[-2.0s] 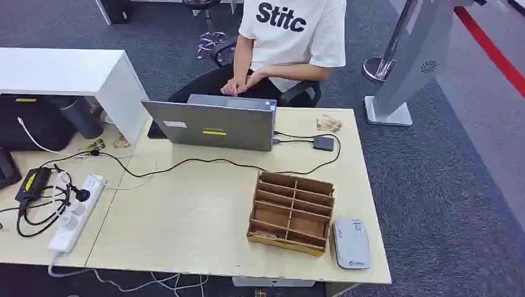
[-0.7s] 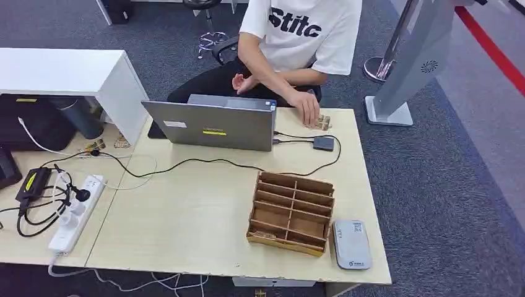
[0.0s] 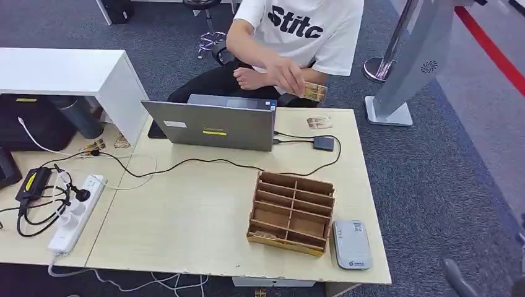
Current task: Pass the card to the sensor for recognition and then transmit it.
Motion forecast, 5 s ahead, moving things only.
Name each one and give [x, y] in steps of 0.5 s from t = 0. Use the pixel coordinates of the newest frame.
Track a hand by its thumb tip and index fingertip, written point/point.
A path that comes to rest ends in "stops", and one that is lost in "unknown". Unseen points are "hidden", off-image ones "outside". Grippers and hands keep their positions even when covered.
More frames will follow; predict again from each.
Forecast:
yellow patterned card: [313, 92] [307, 104] [313, 129] [316, 162] [328, 160] [356, 187] [379, 217] [388, 249] [366, 253] [355, 255] [355, 254]
beige patterned card: [319, 122] [319, 122] [319, 122] [319, 122] [319, 122] [319, 121] [316, 118] [315, 118] [314, 117] [318, 157] [305, 229]
human hand on the left: [295, 92]/[303, 94] [292, 98]/[297, 104] [299, 124]/[304, 126] [299, 152]/[306, 157] [312, 134]/[321, 139] [313, 123]/[322, 128] [309, 123]/[316, 126] [309, 123]/[316, 126] [311, 125]/[319, 125] [311, 161]/[321, 161] [296, 231]/[306, 234]
five-fingered robot hand: [447, 262]/[523, 216] [358, 245]/[404, 185] [331, 176]/[357, 118] [312, 161]/[324, 121] [324, 161]/[332, 137] [349, 189]/[353, 174] [373, 218]/[376, 204] [384, 250]/[386, 238] [362, 254]/[363, 241] [351, 257]/[354, 244] [352, 257]/[354, 243]

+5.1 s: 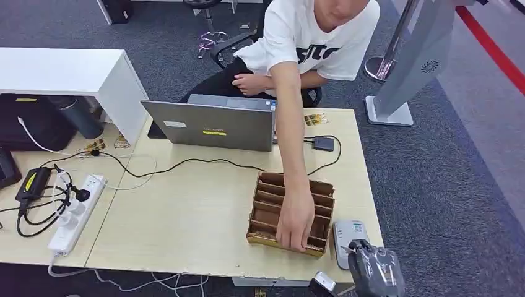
yellow patterned card: [355, 254] [343, 194] [322, 143] [300, 117] [285, 89] hidden [311, 111] [307, 113] [307, 114] stops
human hand on the left: [293, 244]/[303, 249] [291, 142]/[296, 150] [274, 108]/[281, 120] [288, 119]/[295, 117] [280, 90]/[288, 91] [299, 117]/[308, 122] [306, 112]/[315, 117] [302, 113]/[310, 118] [300, 113]/[308, 119] stops
human hand on the right: [235, 76]/[233, 83] [236, 77]/[234, 83] [236, 77]/[234, 83] [234, 77]/[233, 83] [234, 78]/[233, 84] [236, 79]/[234, 85] [240, 82]/[239, 88] [244, 83]/[242, 89] [244, 83]/[243, 89] [272, 59]/[271, 67] outside
five-fingered robot hand: [352, 257]/[354, 243] [340, 196]/[340, 183] [319, 146]/[319, 131] [298, 139]/[300, 110] [290, 153]/[290, 90] [281, 174]/[298, 106] [294, 257]/[303, 196] [293, 281]/[288, 223] [290, 286]/[280, 231] [299, 274]/[290, 222] [316, 263]/[313, 210]

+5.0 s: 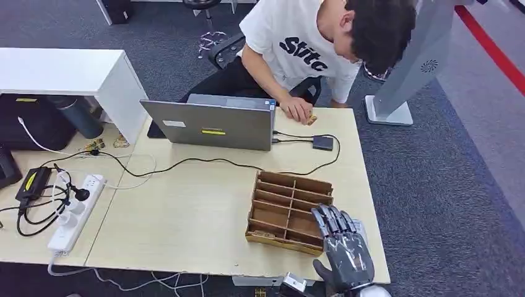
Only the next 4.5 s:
beige patterned card: [305, 245] [305, 245] [305, 245] [305, 245] [306, 233] [307, 212] [302, 181] [276, 124] [264, 121] hidden
human hand on the left: [299, 117]/[307, 123] [299, 117]/[308, 123] [300, 116]/[309, 122] [301, 115]/[310, 120] [289, 110]/[294, 115] [269, 102]/[267, 107] [252, 96]/[246, 100] stops
human hand on the right: outside outside outside outside outside outside [307, 103]/[318, 110] [287, 89]/[298, 102] [276, 100]/[288, 108] [308, 109]/[314, 114]
five-fingered robot hand: [316, 263]/[313, 210] [312, 263]/[312, 208] [309, 258]/[310, 216] [306, 254]/[308, 224] [306, 240]/[307, 216] [308, 218]/[307, 198] [305, 186]/[302, 170] [279, 126]/[276, 110] [265, 124]/[260, 107] [271, 131]/[268, 93]

